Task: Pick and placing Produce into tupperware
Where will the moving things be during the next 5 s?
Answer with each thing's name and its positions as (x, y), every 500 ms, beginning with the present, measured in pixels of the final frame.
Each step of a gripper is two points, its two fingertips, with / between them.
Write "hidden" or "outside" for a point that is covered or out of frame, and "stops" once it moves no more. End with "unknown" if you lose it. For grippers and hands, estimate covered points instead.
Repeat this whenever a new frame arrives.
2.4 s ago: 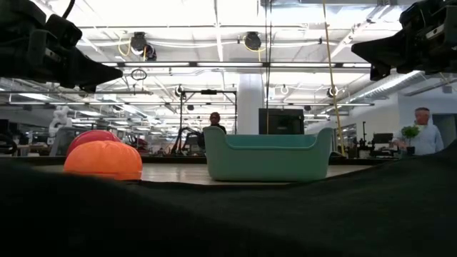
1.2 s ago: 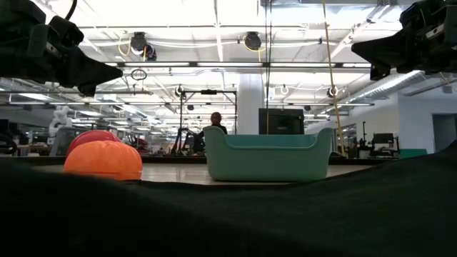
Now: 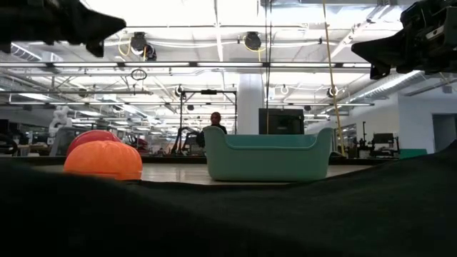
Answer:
robot's left gripper: (127, 22)/(126, 21) outside outside outside (159, 22)/(158, 21) (151, 38)/(149, 37) (146, 29)/(144, 28) (148, 31)/(140, 26) (152, 36)/(125, 18) (139, 76)/(104, 60) (142, 93)/(99, 82)

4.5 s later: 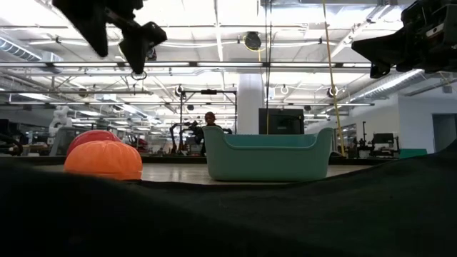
red toy apple: (94, 151) (94, 151) (94, 151) (94, 151) (94, 151) (94, 151) (95, 151) (97, 151) (97, 151) (99, 151) (110, 145)
robot's left gripper: (139, 76)/(104, 60) (142, 93)/(99, 82) (131, 114)/(84, 104) (140, 112)/(89, 101) (141, 112)/(77, 97) (134, 138)/(72, 131) (138, 155)/(73, 155) (139, 163)/(75, 166) (135, 165)/(72, 169) (127, 167)/(76, 169) (132, 162)/(85, 164)

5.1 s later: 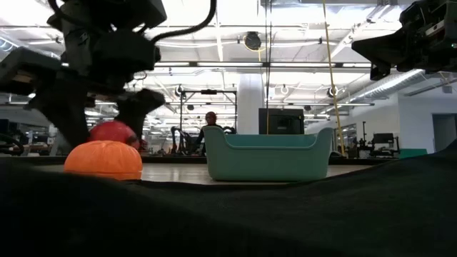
red toy apple: (113, 143) (136, 102) (156, 61) (168, 28) (177, 15) (192, 13) (214, 11) (234, 5) (255, 24) (253, 69) (250, 84)
robot's left gripper: (138, 155)/(94, 155) (157, 114)/(126, 109) (173, 75)/(151, 63) (182, 35)/(165, 18) (188, 32)/(174, 16) (202, 40)/(192, 23) (227, 30)/(217, 8) (240, 20)/outside (274, 19)/outside (257, 83)/(260, 73) (253, 105)/(263, 105)

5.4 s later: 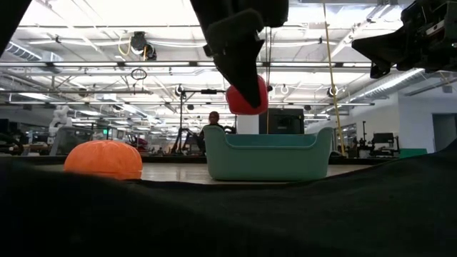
red toy apple: (247, 95) (252, 104) (258, 118) (256, 129) (251, 136) (247, 139) (247, 140) (239, 148) (237, 151) stops
teal plastic container: (268, 156) (268, 156) (268, 156) (268, 156) (268, 156) (268, 156) (268, 156) (263, 155) (260, 155) stops
robot's left gripper: (252, 101)/(258, 106) (258, 111)/(265, 115) (265, 123)/(274, 128) (263, 136)/(268, 144) (256, 145)/(264, 148) (252, 147)/(259, 150) (252, 149)/(258, 150) (243, 160)/(247, 163) (243, 161)/(246, 163) (246, 161)/(249, 161) (245, 166)/(247, 168)

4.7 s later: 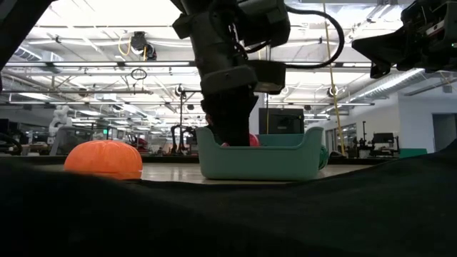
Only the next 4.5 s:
robot's left gripper: (244, 164)/(246, 165) (245, 166)/(246, 168) (252, 134)/(249, 132) (245, 110)/(243, 110) (246, 106)/(246, 106) (258, 55)/(258, 54) (233, 16)/(233, 16) (212, 37)/(212, 37) (167, 6)/(167, 6) (146, 39)/(146, 39)

